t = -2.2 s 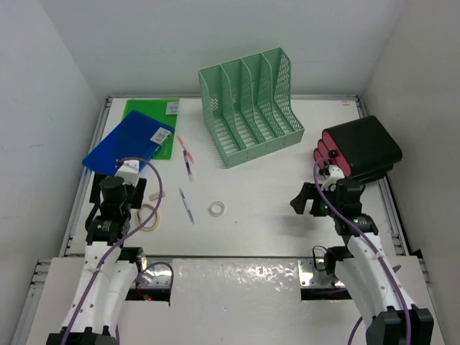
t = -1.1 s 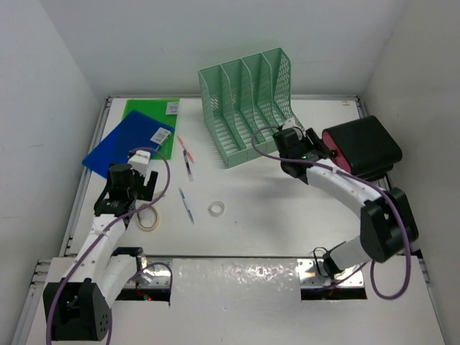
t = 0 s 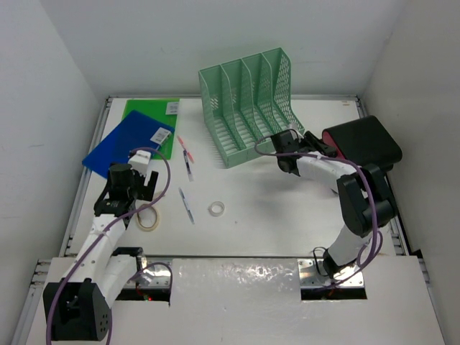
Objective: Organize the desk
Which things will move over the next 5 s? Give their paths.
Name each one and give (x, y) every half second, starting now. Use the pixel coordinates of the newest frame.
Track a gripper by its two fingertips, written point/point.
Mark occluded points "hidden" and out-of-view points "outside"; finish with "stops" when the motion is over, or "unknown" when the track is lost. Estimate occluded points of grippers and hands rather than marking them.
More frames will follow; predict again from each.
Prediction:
pink drawer with black knob: (356, 147) (355, 147) (349, 149) (342, 151) stops
robot's right gripper: (326, 158)/(334, 149) (329, 154)/(333, 150) (316, 156)/(319, 152) (310, 159)/(317, 152) (247, 170)/(265, 150) (215, 221)/(228, 201) (212, 216)/(222, 201) (219, 204)/(225, 197) (298, 133)/(309, 130) (318, 140)/(329, 138) (320, 141)/(332, 140)

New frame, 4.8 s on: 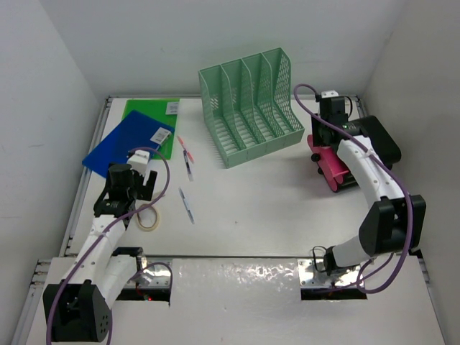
beige masking tape roll: (147, 217) (147, 217) (147, 217) (147, 217) (144, 214) (147, 194) (152, 183) (157, 180) (162, 177) hidden hidden
robot's left gripper: (118, 180)/(145, 186) (118, 180)/(145, 186) (123, 183)/(144, 192) (137, 201)/(146, 206) (137, 205)/(138, 206) (137, 196)/(138, 197) (140, 166)/(141, 166) (143, 162)/(144, 163) (141, 162)/(146, 164) (129, 161)/(155, 175) (133, 180)/(157, 192)
robot's right gripper: (320, 140)/(331, 139) (316, 143)/(338, 140) (285, 136)/(308, 129) (263, 174)/(281, 164) (269, 172)/(288, 162) (263, 178)/(281, 167) (215, 185)/(227, 171) (159, 181)/(168, 170) (156, 175)/(157, 174) (223, 141)/(226, 139) (318, 130)/(322, 129)

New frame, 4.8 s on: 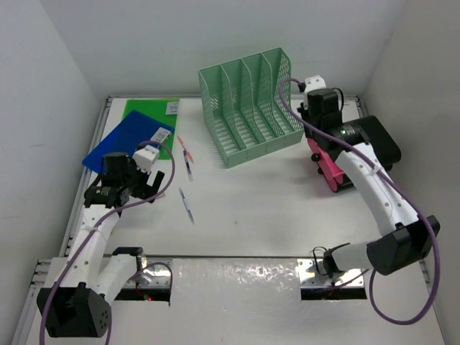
pink drawer with black knob: (342, 151) (342, 151) (341, 151) (337, 153) (337, 153) (339, 152) (339, 152) (335, 153) stops
robot's right gripper: (310, 124)/(314, 123) (326, 137)/(329, 135) (322, 150)/(326, 149) (320, 150)/(324, 149) (336, 144)/(340, 143) (333, 147)/(337, 145) (336, 155)/(339, 153) (331, 158)/(342, 150) (326, 153)/(340, 145) (332, 150)/(333, 149) (325, 154)/(335, 147)

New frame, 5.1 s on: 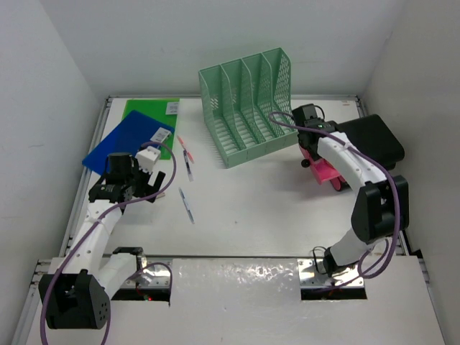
pink drawer with black knob: (333, 154) (333, 154) (333, 154) (336, 153) (354, 147) (360, 144) stops
robot's right gripper: (325, 154)/(335, 147) (289, 143)/(292, 141) (288, 174)/(288, 173) (307, 169)/(307, 169) (329, 163)/(329, 163) (335, 158)/(335, 157) (313, 158)/(322, 150) (327, 161)/(333, 153) (328, 160)/(333, 154) (328, 159)/(331, 156) (313, 161)/(314, 160)

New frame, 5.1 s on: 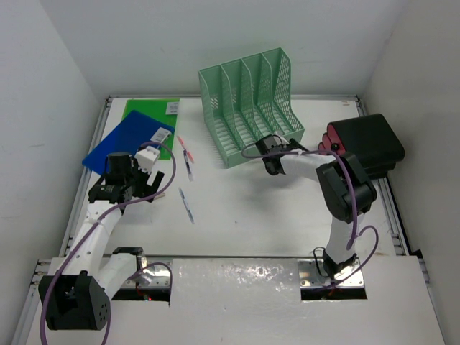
pink drawer with black knob: (353, 154) (353, 154) (353, 153) (353, 152) (343, 153) (336, 155) stops
robot's left gripper: (129, 177)/(154, 189) (129, 178)/(154, 190) (129, 178)/(153, 190) (129, 177)/(153, 189) (129, 177)/(153, 189) (129, 177)/(153, 189) (122, 177)/(148, 187) (96, 184)/(126, 185) stops
robot's right gripper: (312, 162)/(318, 156) (324, 160)/(330, 153) (330, 160)/(333, 155) (331, 158)/(332, 156) (317, 161)/(319, 158) (305, 168)/(312, 155) (230, 166)/(246, 152) (180, 216)/(188, 205) (186, 209)/(186, 208) (221, 172)/(221, 171) (319, 146)/(319, 146)

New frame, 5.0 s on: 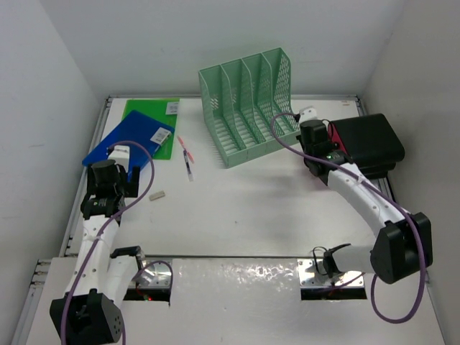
robot's left gripper: (99, 182)/(128, 184) (99, 182)/(128, 184) (100, 182)/(129, 184) (106, 180)/(134, 185) (86, 182)/(115, 180) (87, 183)/(116, 182) (86, 182)/(115, 181) (90, 182)/(119, 182) stops
robot's right gripper: (317, 146)/(318, 146) (327, 155)/(327, 155) (323, 157)/(335, 153) (254, 137)/(277, 125) (181, 167)/(193, 157) (190, 167)/(192, 166) (214, 190)/(214, 190) (228, 181)/(229, 180) (328, 149)/(329, 149) (327, 157)/(328, 157) (305, 144)/(324, 138)

